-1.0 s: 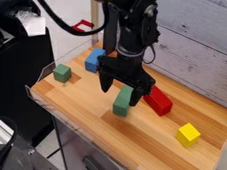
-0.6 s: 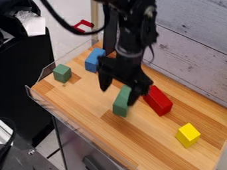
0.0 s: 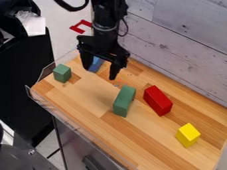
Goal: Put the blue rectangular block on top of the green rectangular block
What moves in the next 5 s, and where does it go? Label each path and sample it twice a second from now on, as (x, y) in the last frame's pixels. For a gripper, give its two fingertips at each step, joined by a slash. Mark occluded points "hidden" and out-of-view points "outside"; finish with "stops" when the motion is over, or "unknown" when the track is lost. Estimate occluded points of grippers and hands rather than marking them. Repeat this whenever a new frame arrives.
blue rectangular block: (95, 60) (95, 60) (95, 60) (95, 60) (95, 60) (95, 61) (93, 59) (92, 55) (93, 57) (115, 78) (127, 91)
black robot gripper: (87, 70)/(112, 80) (82, 55)/(105, 64) (72, 53)/(94, 60) (75, 53)/(97, 60) (79, 55)/(100, 60) (82, 61)/(100, 65) (84, 63)/(99, 66) (82, 60)/(99, 63) (81, 63)/(101, 66) (103, 83)/(123, 89) (115, 95)/(134, 102)

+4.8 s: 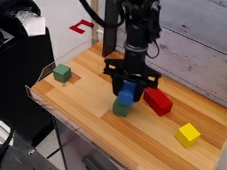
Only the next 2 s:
blue rectangular block: (129, 92) (125, 91) (121, 91) (119, 91) (119, 93)
black robot gripper: (117, 95)/(135, 102) (113, 95)/(132, 101) (109, 95)/(128, 100) (107, 96)/(126, 101) (108, 98)/(126, 103)

